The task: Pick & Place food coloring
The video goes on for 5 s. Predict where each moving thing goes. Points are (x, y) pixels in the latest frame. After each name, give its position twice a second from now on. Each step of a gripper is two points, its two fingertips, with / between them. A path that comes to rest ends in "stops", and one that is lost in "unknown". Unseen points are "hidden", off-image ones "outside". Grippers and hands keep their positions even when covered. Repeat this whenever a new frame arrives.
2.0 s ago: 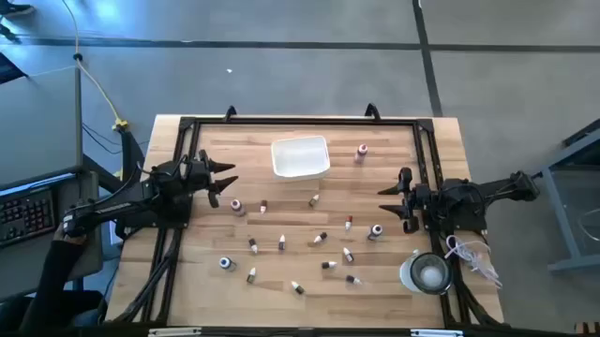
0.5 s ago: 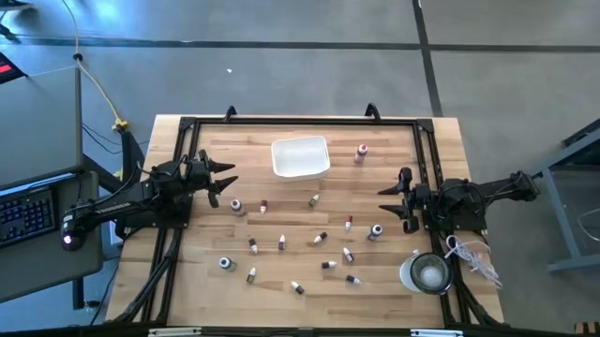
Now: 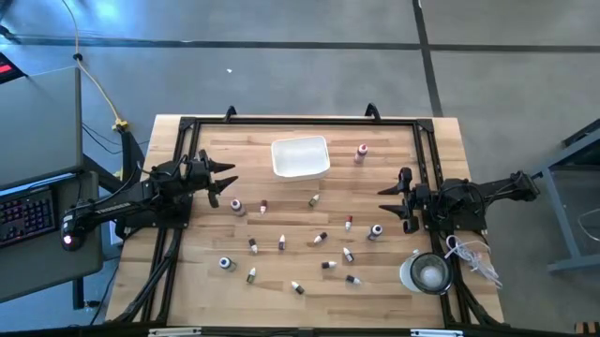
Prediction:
robot's left gripper: (235, 166)/(238, 176) (235, 166)/(238, 176) (235, 166)/(238, 176) (235, 166)/(238, 176) (235, 166)/(238, 176) (235, 166)/(238, 176) (233, 160)/(236, 170) (237, 161)/(240, 171) (248, 172)/(250, 182) (248, 178)/(248, 188) (248, 173)/(249, 182)
robot's right gripper: (378, 206)/(377, 194) (378, 206)/(377, 194) (378, 206)/(377, 194) (378, 206)/(377, 194) (378, 206)/(377, 194) (378, 206)/(377, 194) (378, 206)/(377, 194) (378, 206)/(377, 194) (377, 194)/(379, 183) (386, 177)/(388, 167) (376, 182)/(378, 172)

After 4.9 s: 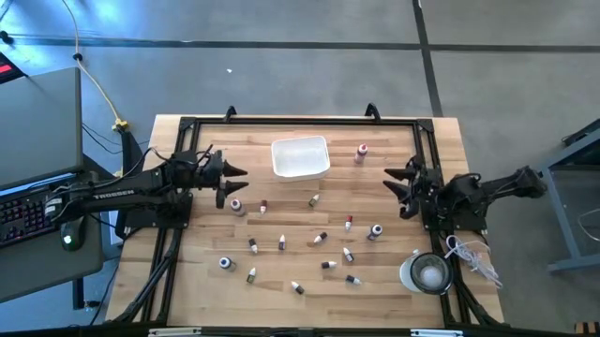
large pink food coloring bottle: (361, 154) (361, 154) (361, 153) (360, 153) (352, 149) (334, 142) (307, 139) (289, 147) (278, 149) stops
robot's left gripper: (248, 174)/(249, 184) (248, 164)/(249, 174) (248, 164)/(249, 174) (248, 164)/(249, 174) (248, 163)/(249, 173) (248, 163)/(249, 173) (249, 164)/(249, 174) (249, 167)/(250, 177) (249, 168)/(250, 178) (247, 169)/(247, 179) (235, 194)/(233, 204)
robot's right gripper: (381, 182)/(383, 171) (358, 164)/(365, 155) (361, 148)/(368, 142) (358, 147)/(365, 142) (356, 144)/(357, 143) (335, 134)/(336, 133) (297, 138)/(298, 136) (282, 144)/(283, 142) (273, 144)/(275, 142) (270, 147)/(275, 139) (268, 151)/(273, 140)

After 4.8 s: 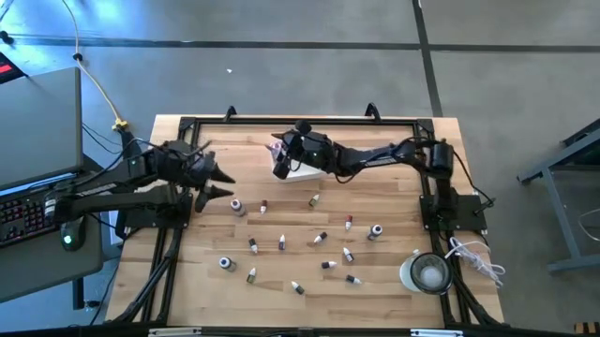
large purple food coloring bottle: (238, 208) (238, 208) (238, 208) (238, 207) (238, 205) (239, 202) (250, 193) (260, 182) hidden hidden hidden
robot's left gripper: (235, 185)/(234, 195) (237, 193)/(235, 203) (240, 197)/(239, 203) (239, 196)/(239, 202) (238, 194)/(239, 200) (239, 194)/(239, 195) (250, 183)/(251, 184) (277, 163)/(277, 164) (285, 151)/(286, 152) (282, 153)/(283, 154) (277, 153)/(278, 155)
robot's right gripper: (267, 145)/(273, 135) (269, 156)/(273, 146) (271, 155)/(276, 144) (271, 155)/(276, 144) (271, 155)/(276, 144) (271, 155)/(276, 144) (285, 157)/(289, 146) (330, 155)/(337, 144) (339, 162)/(346, 153) (335, 163)/(342, 154) (333, 165)/(340, 156)

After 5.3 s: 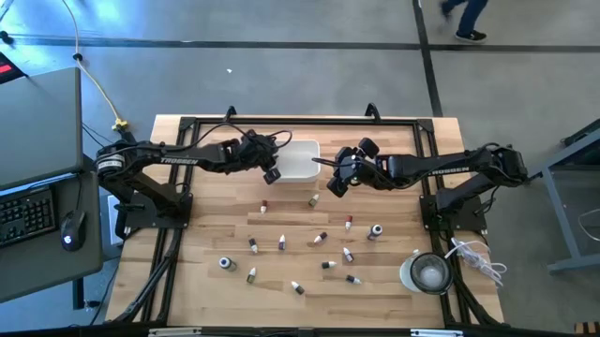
robot's left gripper: (274, 149)/(277, 155) (268, 154)/(270, 160) (236, 233)/(234, 241) (234, 257)/(234, 266) (229, 256)/(228, 264) (223, 255)/(223, 263) stops
robot's right gripper: (333, 165)/(340, 156) (330, 169)/(337, 160) (328, 173)/(334, 163) (325, 175)/(331, 165) stops

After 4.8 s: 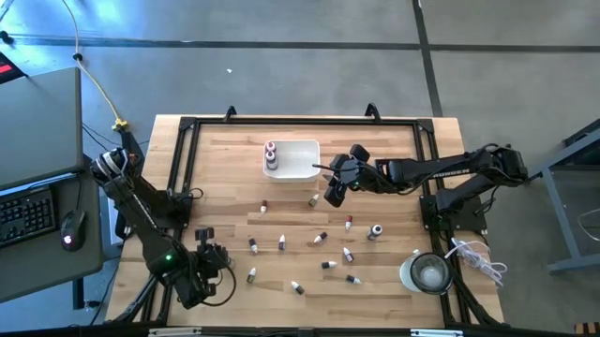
large blue food coloring bottle: (228, 263) (228, 255) (242, 224) (256, 193) (267, 168) stops
robot's left gripper: (224, 257)/(224, 263) (230, 253)/(230, 254) (265, 196)/(265, 197) (266, 161)/(266, 162) (261, 162)/(261, 163) (259, 159)/(259, 163) (259, 153)/(260, 157) (240, 160)/(241, 164) (248, 186)/(248, 190) stops
robot's right gripper: (324, 176)/(330, 166) (323, 176)/(329, 166) (322, 175)/(328, 165) (323, 174)/(328, 165) (323, 175)/(328, 165) (323, 175)/(328, 165) (322, 175)/(328, 165) (322, 177)/(328, 168) (321, 184)/(325, 174) (331, 219)/(333, 209) (362, 230)/(365, 220)

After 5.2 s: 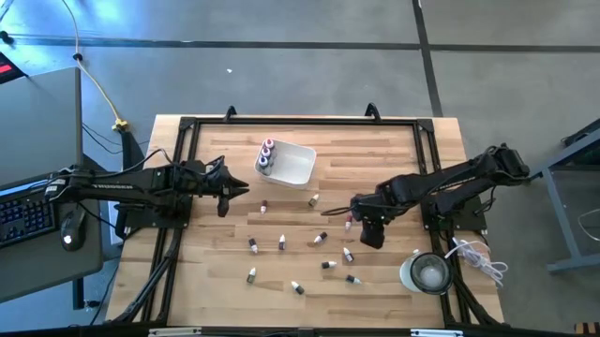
large dark food coloring bottle: hidden hidden hidden hidden hidden (314, 201) hidden (338, 205) (328, 203) (317, 207) (310, 213)
small green food coloring bottle: (314, 200) (314, 200) (314, 200) (314, 200) (311, 197) (305, 190) (266, 188) (260, 184) stops
robot's right gripper: (369, 230)/(372, 220) (377, 228)/(382, 218) (377, 229)/(382, 221) (376, 229)/(378, 226) (353, 227)/(354, 226) (316, 186)/(316, 186) (314, 195)/(314, 191) (343, 204)/(339, 195) (336, 206)/(330, 198) (324, 211)/(321, 202) (301, 208)/(300, 201)

